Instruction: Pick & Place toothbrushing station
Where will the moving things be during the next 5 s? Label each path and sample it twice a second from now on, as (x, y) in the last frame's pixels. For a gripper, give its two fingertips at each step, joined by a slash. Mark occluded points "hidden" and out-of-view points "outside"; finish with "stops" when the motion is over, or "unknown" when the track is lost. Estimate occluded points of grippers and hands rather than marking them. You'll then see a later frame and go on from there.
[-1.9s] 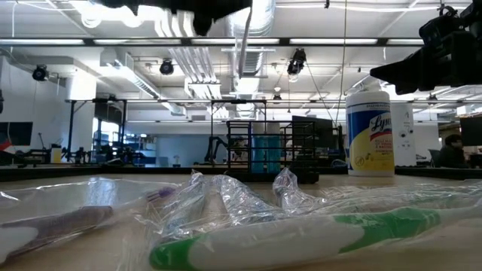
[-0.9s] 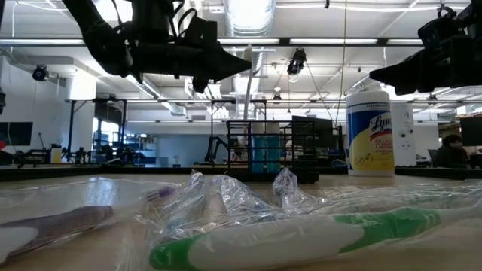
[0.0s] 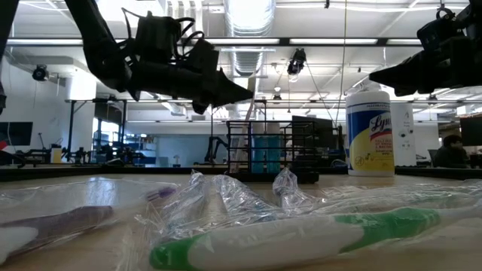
wrapped purple and white toothbrush: (78, 218) (78, 218) (78, 218) (78, 218) (78, 218) (78, 218) (78, 218) (67, 217) (59, 202) (57, 193) (55, 193)
robot's left gripper: (250, 92)/(250, 92) (249, 96)/(252, 92) (239, 67)/(245, 52) (192, 30)/(200, 19) (174, 45)/(174, 44) (174, 109)/(175, 104) (140, 158)/(151, 152) (126, 200)/(135, 207) (103, 181)/(96, 192) (129, 133)/(135, 135) (84, 195)/(91, 204)

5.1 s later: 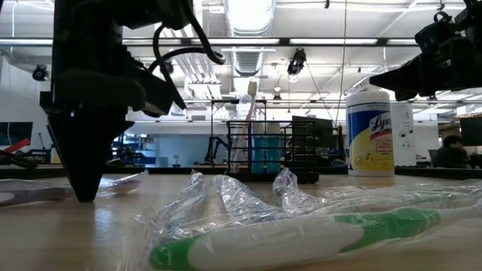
wrapped purple and white toothbrush: (54, 193) (108, 145) (161, 97) (215, 50) (234, 67) (243, 85) (244, 108) (244, 126) (245, 121) (242, 126) (242, 126)
robot's left gripper: (83, 200)/(90, 210) (87, 206)/(86, 207) (189, 84)/(189, 84) (212, 27)/(212, 27) (235, 45)/(235, 45) (240, 67)/(240, 67) (244, 95)/(244, 95) (245, 112)/(245, 112) (242, 100)/(245, 99) (236, 92)/(242, 88) (186, 68)/(187, 63)

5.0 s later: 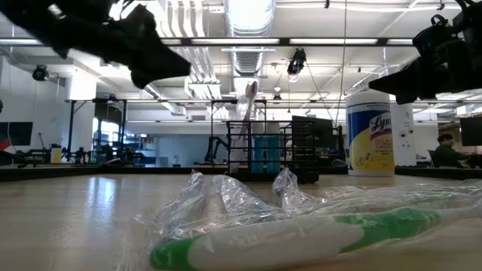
wrapped green and white toothbrush: (413, 199) (413, 199) (413, 199) (413, 199) (413, 199) (413, 199) (413, 199) (413, 199) (420, 197) (412, 193) (404, 191)
robot's left gripper: (186, 68)/(187, 63) (163, 80)/(163, 80) (151, 108)/(151, 108) (154, 96)/(154, 96) (154, 97)/(153, 97) (153, 99)/(153, 98) (149, 103)/(148, 103) (148, 106)/(147, 106) (147, 109)/(147, 108) (147, 111)/(146, 110) (144, 118)/(144, 117)
robot's right gripper: (369, 85)/(369, 86) (369, 83)/(368, 83) (369, 83)/(369, 83) (367, 67)/(367, 67) (367, 49)/(367, 49) (387, 81)/(387, 81) (426, 72)/(426, 72) outside outside (397, 182)/(397, 182) (361, 141)/(361, 141)

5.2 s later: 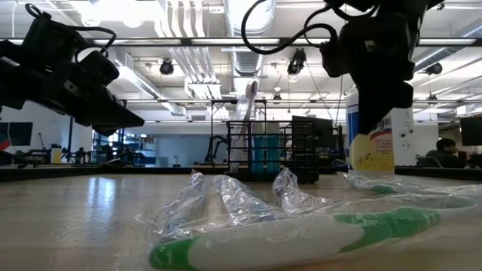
wrapped green and white toothbrush: (404, 191) (404, 191) (399, 192) (376, 154) (349, 106) (340, 35) (348, 18) (359, 40) (347, 40) (309, 72) (294, 93)
robot's right gripper: (362, 132)/(363, 133) (366, 154)/(379, 162) (365, 198)/(376, 195) (354, 186)/(355, 186) (319, 91)/(319, 91) outside (343, 7)/(343, 8) (362, 29)/(361, 30) (339, 24)/(339, 25) (294, 54)/(294, 54) (295, 88)/(296, 88)

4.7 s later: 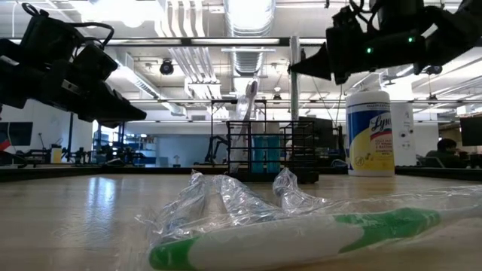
wrapped green and white toothbrush: (294, 85) (293, 99) (292, 113) (291, 125) stops
robot's right gripper: (291, 71)/(291, 71) (294, 97)/(295, 97) (285, 117)/(285, 118) (281, 112)/(285, 114) (287, 82)/(290, 87) (320, 42)/(319, 47) (348, 40)/(347, 41) (361, 51)/(361, 51) (375, 43)/(375, 43) (375, 55)/(375, 55) (375, 59)/(375, 59)

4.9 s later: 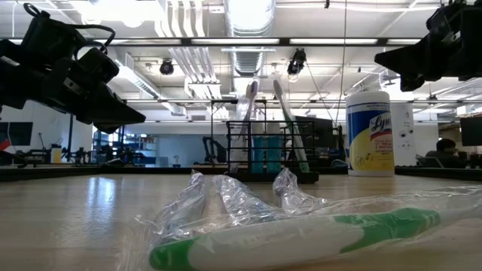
wrapped dark purple and white toothbrush: (294, 195) (294, 195) (294, 195) (294, 195) (294, 195) (294, 195) (294, 194) (299, 192) (317, 112) (339, 12) (356, 31)
robot's left gripper: (145, 114)/(144, 114) (144, 118)/(143, 118) (143, 118)/(143, 118) (142, 121)/(141, 121) (142, 121)/(141, 121) (140, 122)/(139, 121) (140, 123)/(139, 122) (139, 124)/(138, 124) (139, 124)/(138, 124) (140, 122)/(139, 122) (142, 118)/(141, 118)
robot's right gripper: (375, 59)/(375, 59) (369, 51)/(369, 52) (324, 55)/(324, 55) (303, 70)/(304, 70) (270, 116)/(276, 119) (268, 153)/(307, 157) (268, 196)/(305, 191) (275, 193)/(281, 192) (269, 101)/(270, 101) outside outside

